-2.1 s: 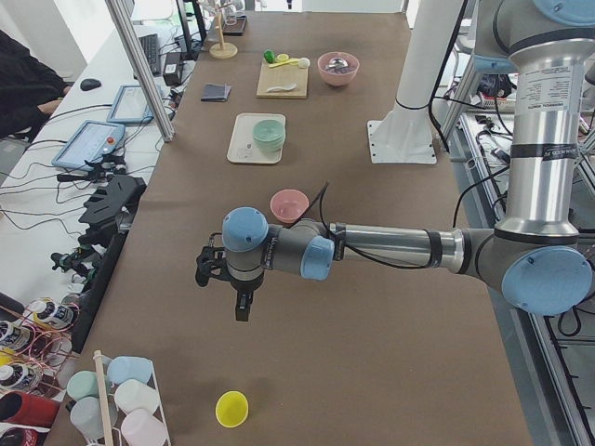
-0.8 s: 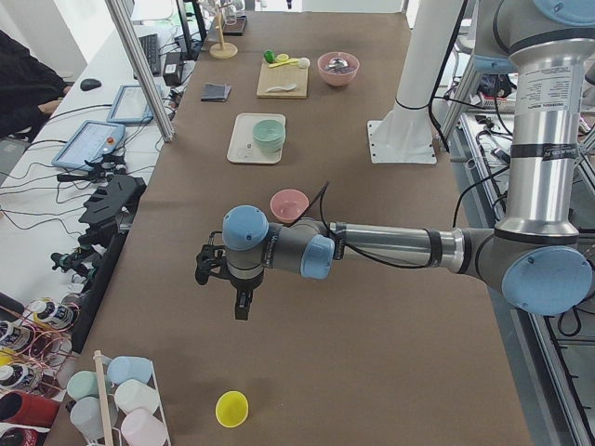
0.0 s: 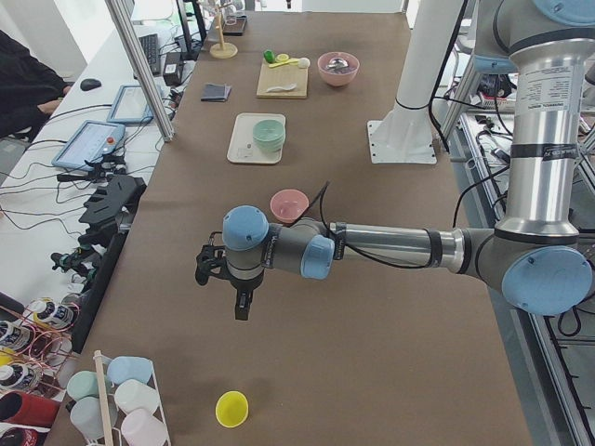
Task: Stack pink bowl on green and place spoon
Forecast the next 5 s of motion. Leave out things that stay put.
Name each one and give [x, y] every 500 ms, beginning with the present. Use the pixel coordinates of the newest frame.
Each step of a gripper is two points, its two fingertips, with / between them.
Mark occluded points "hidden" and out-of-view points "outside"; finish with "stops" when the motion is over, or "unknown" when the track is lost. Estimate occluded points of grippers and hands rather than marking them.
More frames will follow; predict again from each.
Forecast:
robot's left gripper: [244, 313]/[250, 281] [244, 312]/[250, 280] [243, 311]/[249, 278] [238, 303]/[245, 271] [227, 285]/[235, 254] [223, 245]/[228, 216] [251, 218]/[254, 193] [279, 217]/[278, 194] [290, 226]/[288, 204] [292, 224]/[291, 212] [295, 218]/[295, 217]

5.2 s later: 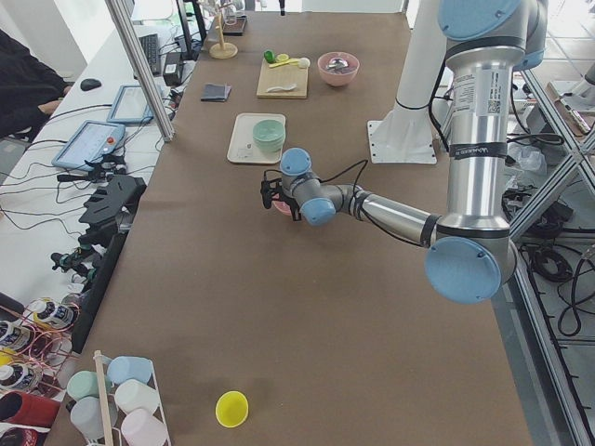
small pink bowl: [289, 200] [265, 171] [248, 150] [244, 146] [243, 145] [243, 144] [242, 137] [241, 126] [250, 119] [259, 117] [263, 122]
white spoon: [282, 88] [282, 88] [282, 88] [282, 88] [282, 88] [282, 88] [279, 84] [275, 79] [267, 63] [261, 51] [261, 50]
robot's left gripper: [294, 214]/[294, 213] [269, 182]/[268, 181] [257, 162]/[256, 161] [251, 158]/[251, 157] [251, 157]/[251, 156] [251, 157]/[251, 156] [251, 157]/[251, 156] [250, 145]/[249, 144] [257, 126]/[256, 125] [266, 130]/[265, 129] [271, 134]/[270, 133]
robot's right gripper: [284, 15]/[283, 8] [275, 20]/[275, 14] [272, 53]/[271, 44] [277, 80]/[276, 71] [276, 86]/[274, 78] [274, 91]/[273, 83] [275, 90]/[274, 87] [269, 84]/[269, 82] [256, 60]/[256, 58] [251, 50]/[252, 49] [251, 50]/[251, 48]

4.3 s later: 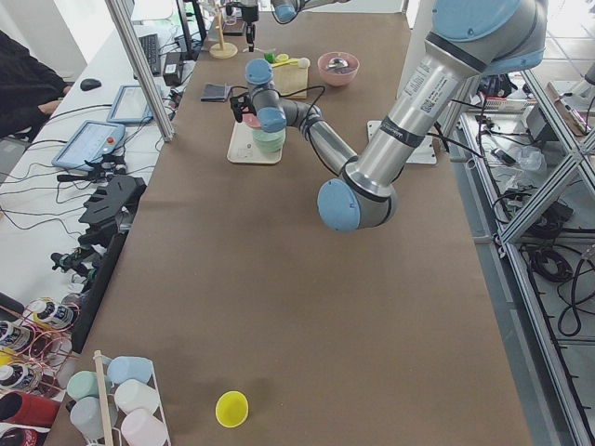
small pink bowl: [258, 115] [261, 120] [265, 125] [268, 128] hidden hidden hidden [269, 128] stops
white spoon: [261, 51] [261, 50] [261, 50] [261, 51] [263, 58] [265, 70] [265, 92] [266, 114] [260, 126] stops
robot's left gripper: [263, 128]/[263, 127] [269, 133]/[269, 132] [272, 135]/[272, 135] [272, 137]/[272, 136] [264, 136]/[258, 116] [234, 163]/[231, 138] [234, 198]/[234, 173] [236, 204]/[236, 179] [236, 206]/[236, 181] [229, 215]/[229, 189] [215, 254]/[222, 225]
robot's right gripper: [252, 51]/[252, 50] [251, 50]/[251, 49] [250, 50]/[251, 48] [250, 49]/[251, 48] [250, 49]/[250, 48] [256, 77]/[257, 76] [258, 108]/[259, 107] [253, 117]/[254, 115] [251, 115]/[254, 110] [257, 90]/[262, 83] [265, 37]/[264, 24]

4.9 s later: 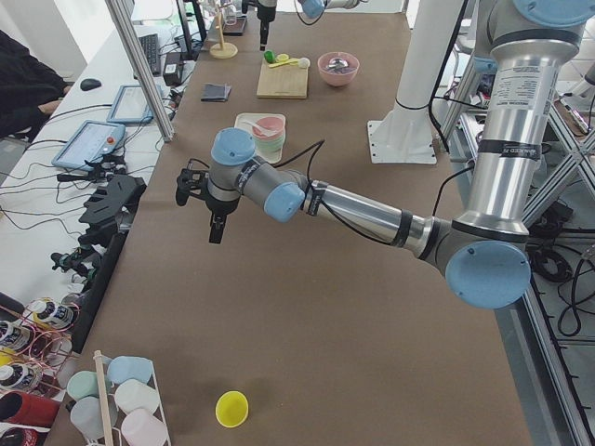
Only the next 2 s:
robot's left gripper: [214, 242]/[219, 213] [230, 285]/[238, 255] [243, 307]/[249, 276] [245, 310]/[250, 279] [248, 312]/[252, 280]
robot's right gripper: [262, 49]/[263, 37] [276, 12]/[275, 2] [285, 2]/outside stops

